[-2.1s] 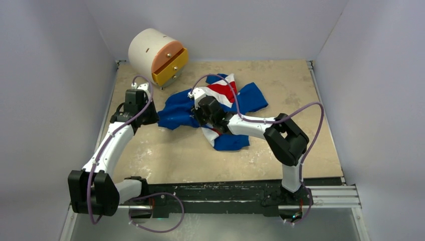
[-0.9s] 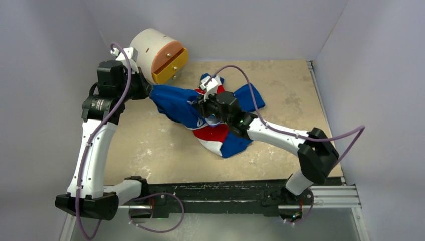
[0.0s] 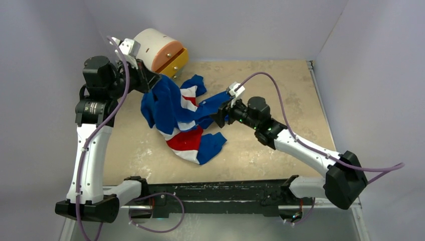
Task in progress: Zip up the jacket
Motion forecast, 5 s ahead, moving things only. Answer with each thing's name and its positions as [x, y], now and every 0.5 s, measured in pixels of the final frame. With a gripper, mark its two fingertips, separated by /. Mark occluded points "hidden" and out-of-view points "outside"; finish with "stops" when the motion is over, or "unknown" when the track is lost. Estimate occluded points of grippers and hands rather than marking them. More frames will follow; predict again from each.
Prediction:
blue, white and red jacket: [185, 119] [195, 127] [201, 132] [200, 132] [200, 131] [197, 131] [195, 131] [203, 106] [218, 83] [224, 121] [227, 133]
robot's left gripper: [160, 75]/[161, 75] [179, 90]/[179, 91] [181, 101]/[181, 102] [179, 99]/[181, 108] [183, 105]/[183, 107] [174, 88]/[175, 88] [165, 96]/[166, 97] [154, 94]/[155, 94] [154, 38]/[155, 39] [154, 79]/[155, 79] [161, 130]/[162, 130]
robot's right gripper: [210, 114]/[221, 104] [202, 107]/[202, 86] [186, 113]/[180, 97] [184, 112]/[184, 112] [183, 110]/[183, 110] [202, 109]/[205, 97] [210, 117]/[219, 109] [216, 110]/[216, 110] [265, 34]/[265, 34] [279, 73]/[279, 73] [262, 117]/[272, 118]

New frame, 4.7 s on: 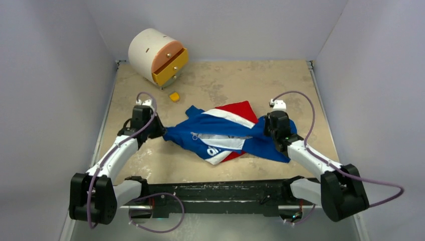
robot's left gripper: [164, 130]/[165, 130] [155, 126]/[156, 125] [154, 124]/[155, 124] stops
robot's right gripper: [267, 124]/[267, 124] [261, 104]/[272, 101] [233, 148]/[237, 135] [228, 153]/[228, 142] [231, 139]/[231, 139] [235, 144]/[238, 139] [241, 142]/[244, 135] [247, 134]/[247, 134] [250, 135]/[251, 133] [240, 111]/[245, 106] [203, 125]/[203, 125]

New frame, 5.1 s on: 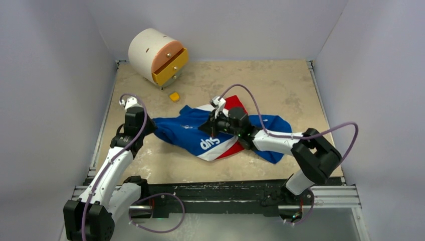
robot's left gripper: [152, 123]/[153, 123] [150, 124]/[151, 123] [150, 124]/[151, 124] [158, 118]/[159, 118] [161, 119]/[162, 119] [157, 123]/[158, 123] [155, 123]/[157, 123] [156, 123]/[157, 123] stops
robot's right gripper: [199, 127]/[199, 127] [208, 134]/[208, 134] [212, 123]/[215, 121] [207, 117]/[210, 115] [188, 139]/[189, 138] [184, 148]/[187, 145] [187, 132]/[191, 129] [171, 141]/[171, 140] [168, 144]/[170, 142] [180, 131]/[184, 127] [183, 137]/[187, 134]

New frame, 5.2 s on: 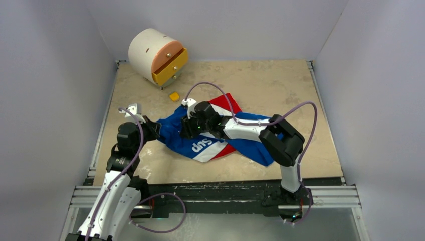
robot's left gripper: [159, 124]/[160, 124] [160, 124]/[161, 124] [160, 124]/[161, 124] [159, 124]/[160, 124] [154, 123]/[155, 122] [152, 117]/[153, 117] [154, 119]/[155, 119] [155, 112]/[157, 112] [151, 112]/[153, 112] [141, 108]/[149, 108] [169, 119]/[174, 124]
robot's right gripper: [180, 135]/[185, 131] [181, 137]/[185, 134] [181, 134]/[182, 133] [185, 133]/[185, 133] [189, 128]/[189, 128] [190, 123]/[190, 123] [192, 124]/[192, 124] [179, 119]/[179, 119] [175, 117]/[175, 117] [182, 122]/[182, 122] [185, 123]/[185, 123]

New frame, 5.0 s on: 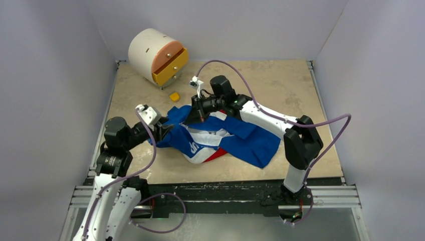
robot's left gripper: [170, 119]/[175, 124] [183, 129]/[185, 133] [184, 126]/[186, 130] [182, 122]/[185, 131] [173, 116]/[180, 128] [173, 111]/[181, 123] [163, 111]/[176, 120] [171, 116]/[183, 124] [174, 114]/[182, 124] [183, 116]/[189, 124] [183, 111]/[189, 118]
robot's right gripper: [184, 123]/[184, 123] [185, 125]/[185, 125] [186, 126]/[186, 126] [186, 126]/[186, 126] [181, 116]/[181, 116] [179, 113]/[179, 113] stops

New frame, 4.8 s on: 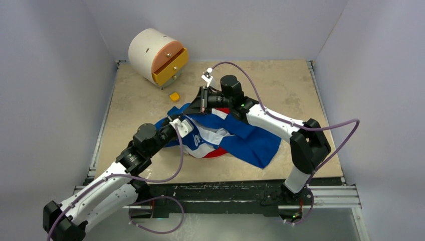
robot's left gripper: [184, 113]/[188, 119] [184, 111]/[189, 115] [181, 113]/[181, 113] [178, 121]/[179, 122] [181, 125]/[181, 126] [173, 126]/[174, 126] [156, 125]/[157, 125] [164, 120]/[177, 120] [160, 120]/[174, 117] [152, 120]/[165, 114] [156, 123]/[168, 117]
robot's right gripper: [183, 113]/[183, 113] [183, 112]/[183, 112] [186, 114]/[187, 115] [198, 122]/[201, 118] [194, 124]/[197, 114] [196, 115]/[196, 115] [203, 118]/[203, 118] [202, 125]/[202, 125] [203, 142]/[208, 129] [182, 143]/[185, 125] [176, 145]/[178, 133]

